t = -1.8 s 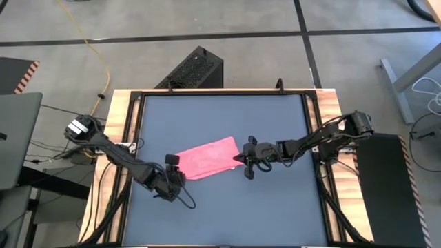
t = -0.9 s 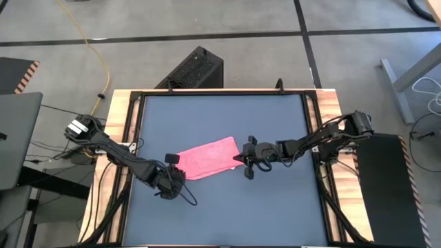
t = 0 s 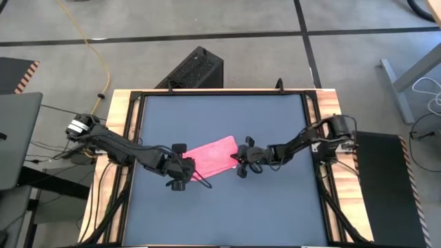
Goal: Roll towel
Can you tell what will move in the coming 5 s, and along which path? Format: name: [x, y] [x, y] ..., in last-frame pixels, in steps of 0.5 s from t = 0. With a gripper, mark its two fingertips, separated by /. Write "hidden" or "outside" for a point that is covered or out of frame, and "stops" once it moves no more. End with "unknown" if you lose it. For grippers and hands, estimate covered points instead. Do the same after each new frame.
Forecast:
robot's left gripper: [190, 167]/[190, 167] [180, 182]/[180, 182] [181, 179]/[181, 183] [193, 178]/[193, 184] [204, 179]/[204, 185] [202, 173]/[202, 177] [200, 172]/[200, 175] [198, 170]/[198, 176] [198, 170]/[198, 170] stops
robot's right gripper: [230, 156]/[230, 156] [228, 154]/[228, 154] [228, 154]/[228, 154] [231, 152]/[232, 152] [230, 153]/[230, 152] [230, 153]/[230, 153] [230, 154]/[230, 153] [230, 156]/[230, 155] [230, 159]/[230, 158] [230, 159]/[230, 157] [234, 168]/[234, 159]

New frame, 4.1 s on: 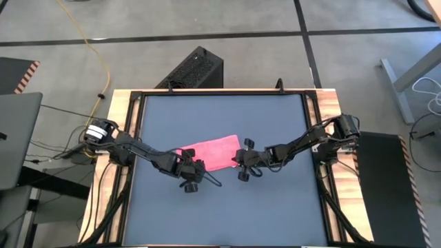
pink towel: [209, 154] [209, 154] [209, 154] [212, 154] [221, 154] [227, 154] stops
robot's left gripper: [198, 171]/[198, 171] [197, 168]/[197, 168] [197, 167]/[197, 167] [193, 166]/[193, 166] [190, 182]/[190, 182] [203, 169]/[203, 172] [201, 147]/[202, 152] [197, 148]/[198, 153] [194, 154]/[195, 156] stops
robot's right gripper: [231, 160]/[231, 159] [230, 167]/[230, 164] [234, 168]/[234, 158] [237, 157]/[237, 157] [253, 158]/[253, 158] [254, 161]/[254, 157] [259, 161]/[258, 157] [260, 165]/[260, 160] [261, 164]/[260, 160] [248, 140]/[248, 136] [245, 135]/[245, 131]

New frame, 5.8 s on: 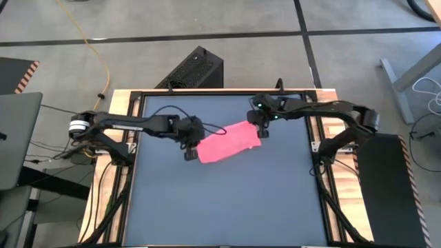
pink towel: [227, 141] [231, 154] [235, 167] [238, 178] [237, 178] [235, 182] [234, 186] [231, 184] [225, 179] [221, 183] [218, 186]
robot's left gripper: [201, 142]/[201, 142] [200, 150]/[200, 150] [202, 197]/[202, 197] [208, 183]/[208, 184] [212, 185]/[212, 185] [213, 201]/[213, 201] [219, 191]/[219, 191] [211, 188]/[211, 188] [208, 198]/[208, 198] [216, 191]/[216, 191] [200, 210]/[200, 210]
robot's right gripper: [249, 121]/[249, 121] [256, 139]/[256, 139] [265, 192]/[265, 191] [268, 199]/[267, 191] [265, 178]/[267, 173] [253, 150]/[255, 146] [241, 156]/[242, 152] [254, 184]/[255, 180] [247, 156]/[247, 152] [238, 175]/[238, 171] [238, 211]/[236, 206]

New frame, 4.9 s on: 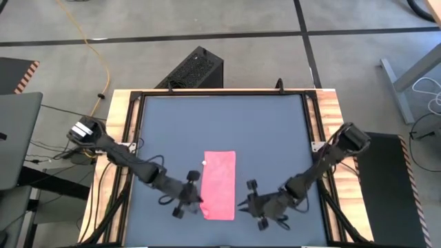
pink towel: [218, 186] [218, 186] [218, 186] [218, 186] [217, 186] [217, 187] [220, 190] [225, 195] [227, 198] stops
robot's left gripper: [204, 203]/[204, 203] [202, 216]/[199, 220] [207, 210]/[203, 218] [208, 210]/[203, 218] [207, 215]/[204, 220] [204, 217]/[204, 217] [202, 220]/[202, 220] [204, 218]/[204, 218] [205, 225]/[202, 229] [206, 226]/[203, 232] [210, 221]/[206, 228]
robot's right gripper: [237, 208]/[236, 203] [234, 222]/[232, 217] [236, 220]/[231, 213] [233, 217]/[229, 211] [232, 218]/[229, 214] [233, 219]/[232, 217] [236, 224]/[236, 224] [239, 230]/[239, 230] stops

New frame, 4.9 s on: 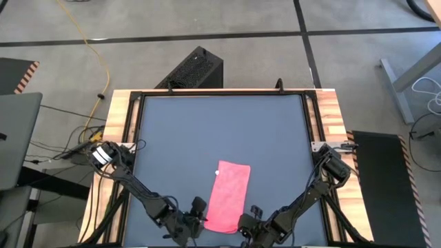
robot's right gripper: [240, 233]/[240, 233] [239, 232]/[239, 232] [239, 232]/[239, 232] [243, 240]/[244, 236] outside/[239, 239] outside/[236, 236] [235, 246]/[233, 236] [236, 238]/[236, 237] [240, 241]/[240, 241] [243, 234]/[243, 234] [243, 234]/[243, 234]

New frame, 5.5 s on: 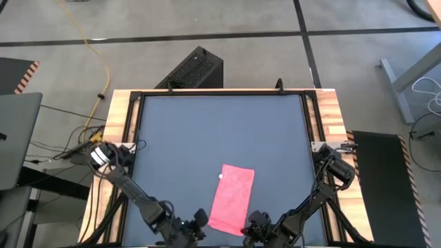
robot's left gripper: [208, 236]/[206, 237] [214, 228]/[210, 233] [216, 225]/[211, 231] [215, 223]/[213, 226] [211, 228]/[211, 228] [211, 228]/[211, 228] [211, 228]/[211, 228] [211, 228]/[211, 228] [211, 228]/[211, 228] [209, 229]/[208, 229] [207, 224]/[206, 226]
robot's right gripper: [243, 233]/[243, 233] [242, 233]/[242, 232] [241, 232]/[242, 232] [241, 232]/[242, 232] [242, 232]/[243, 231] [242, 244]/[242, 241] [240, 244]/[238, 234] [240, 243]/[238, 233] [239, 238]/[238, 230] [240, 234]/[240, 233] [240, 240]/[240, 239]

